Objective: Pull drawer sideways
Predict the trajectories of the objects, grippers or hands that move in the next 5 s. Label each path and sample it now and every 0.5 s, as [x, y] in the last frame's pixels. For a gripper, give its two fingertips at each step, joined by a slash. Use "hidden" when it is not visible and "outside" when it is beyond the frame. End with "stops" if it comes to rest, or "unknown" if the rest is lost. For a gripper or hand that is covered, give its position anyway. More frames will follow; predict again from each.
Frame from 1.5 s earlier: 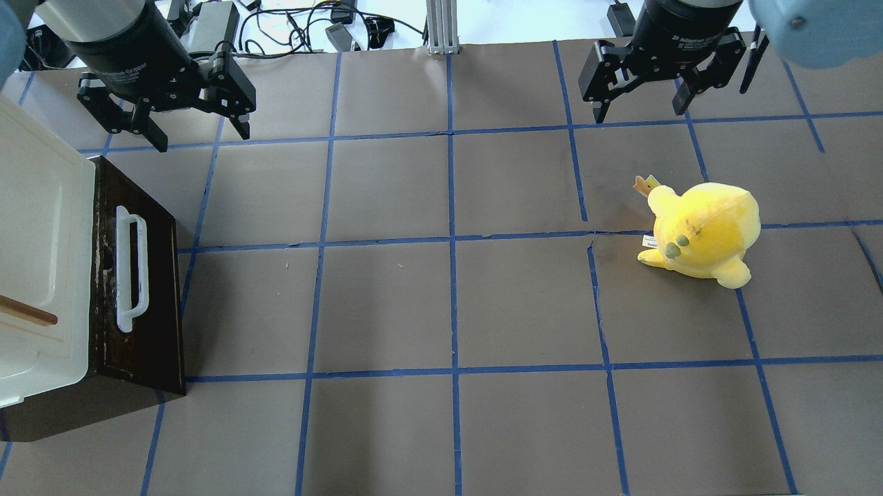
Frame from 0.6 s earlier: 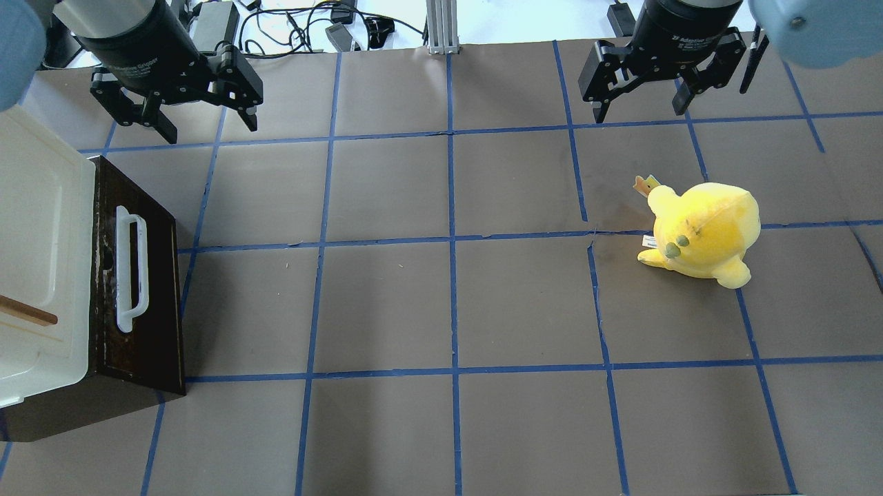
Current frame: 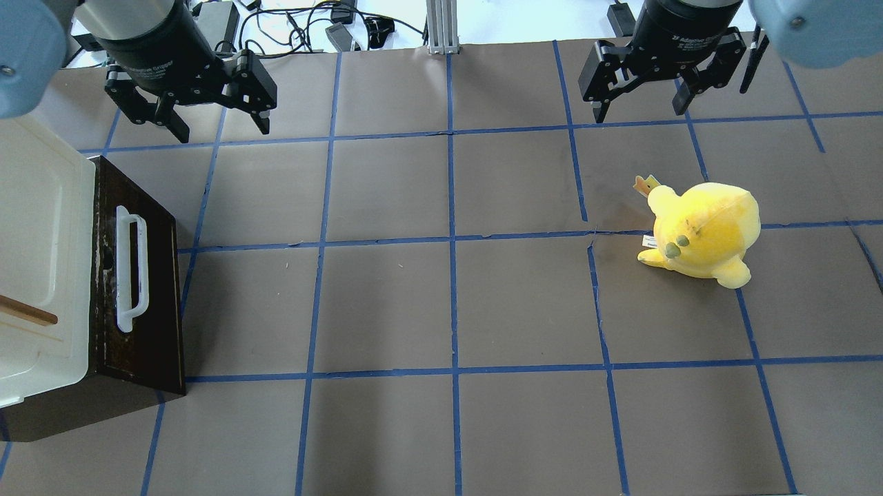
robot's left gripper: [193, 139]/[266, 130] [190, 155]/[263, 156] [167, 184]/[235, 197] [158, 214]/[218, 227] [155, 240]/[209, 254] [142, 234]/[192, 255] [136, 239]/[183, 264] [116, 248]/[165, 272] [111, 248]/[158, 272] [117, 251]/[152, 269] [120, 252]/[149, 267]

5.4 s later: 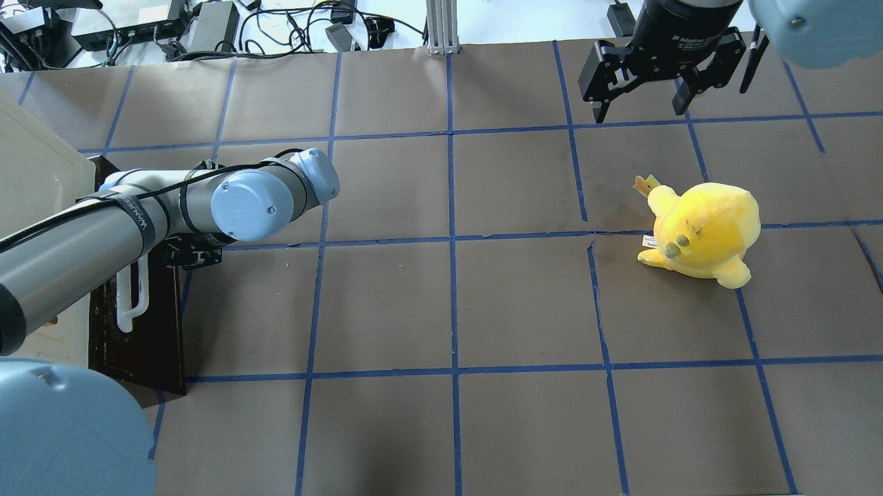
dark wooden drawer with white handle: [94, 280] [94, 280] [94, 280] [94, 280] [94, 280] [94, 280] [94, 280] [97, 278] [103, 276] [108, 273] [114, 271]
robot's left gripper: [121, 252]/[150, 267] [122, 254]/[148, 267] [124, 254]/[147, 266] [126, 256]/[145, 265] [127, 256]/[144, 265] [128, 257]/[143, 264] [131, 258]/[142, 263] [134, 255]/[144, 260] [143, 248]/[153, 254] [150, 247]/[160, 253] [154, 247]/[164, 252]

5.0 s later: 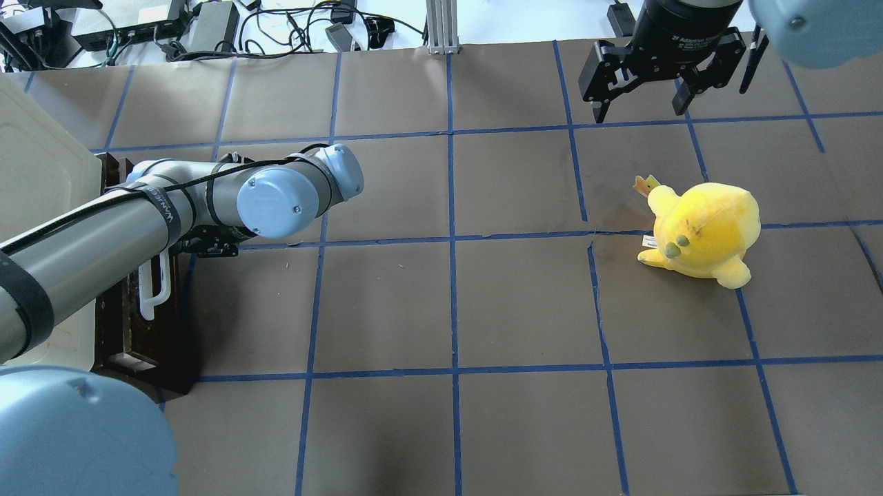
dark wooden drawer with white handle: [113, 271] [124, 269] [133, 267] [141, 265] [148, 265] [152, 264] [156, 263] stops
robot's left gripper: [154, 247]/[164, 253] [168, 243]/[178, 249] [176, 243]/[186, 248] [189, 237]/[199, 242] [199, 236]/[209, 241] [205, 234]/[215, 239] [208, 234]/[218, 239] [210, 234]/[220, 239] [213, 233]/[224, 238] [206, 226]/[236, 240] [230, 215]/[276, 227]

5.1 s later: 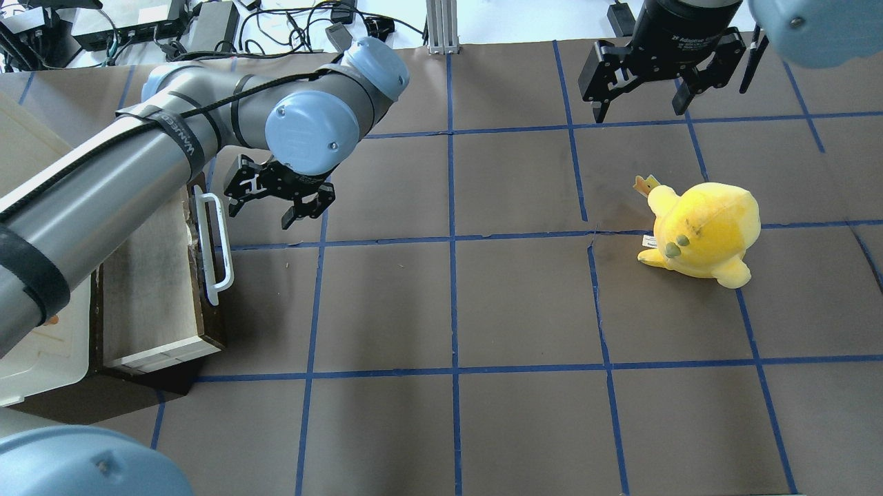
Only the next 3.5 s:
robot's left gripper: [241, 211]/[289, 221] [267, 173]/[326, 179] [256, 143]/[323, 151] [220, 148]/[285, 153] [204, 149]/[269, 154] [200, 141]/[268, 146] stops

